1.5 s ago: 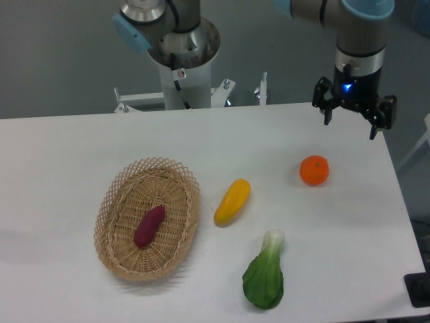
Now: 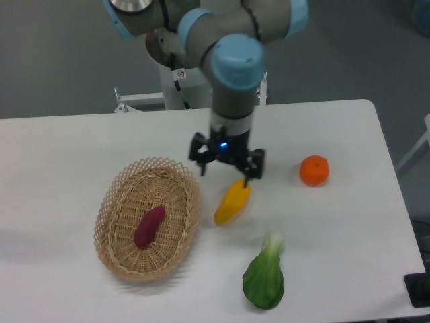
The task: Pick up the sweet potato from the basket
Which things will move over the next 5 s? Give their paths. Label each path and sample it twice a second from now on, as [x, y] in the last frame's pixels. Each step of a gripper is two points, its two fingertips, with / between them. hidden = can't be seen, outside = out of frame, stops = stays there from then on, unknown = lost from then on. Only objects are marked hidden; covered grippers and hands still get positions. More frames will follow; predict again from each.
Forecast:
purple sweet potato: [149, 226] [149, 226] [149, 226] [149, 226] [149, 226] [150, 227] [150, 227] [186, 223] [239, 212] [315, 180] [330, 175]
gripper: [244, 183]/[205, 172] [187, 219]/[149, 209] [174, 231]/[140, 220] [167, 236]/[135, 223] [166, 235]/[134, 222] [158, 234]/[142, 228] [156, 233]/[147, 229] [163, 229]/[154, 225] [251, 218]/[240, 215] [325, 182]/[313, 178] [339, 178]/[328, 174]

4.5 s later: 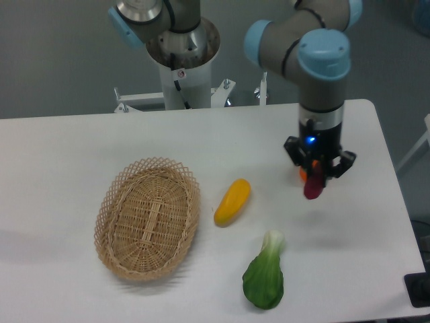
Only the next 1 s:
purple sweet potato: [315, 180] [330, 175] [330, 176]
gripper: [325, 182]/[313, 178] [339, 178]/[328, 174] [339, 180]/[328, 176]

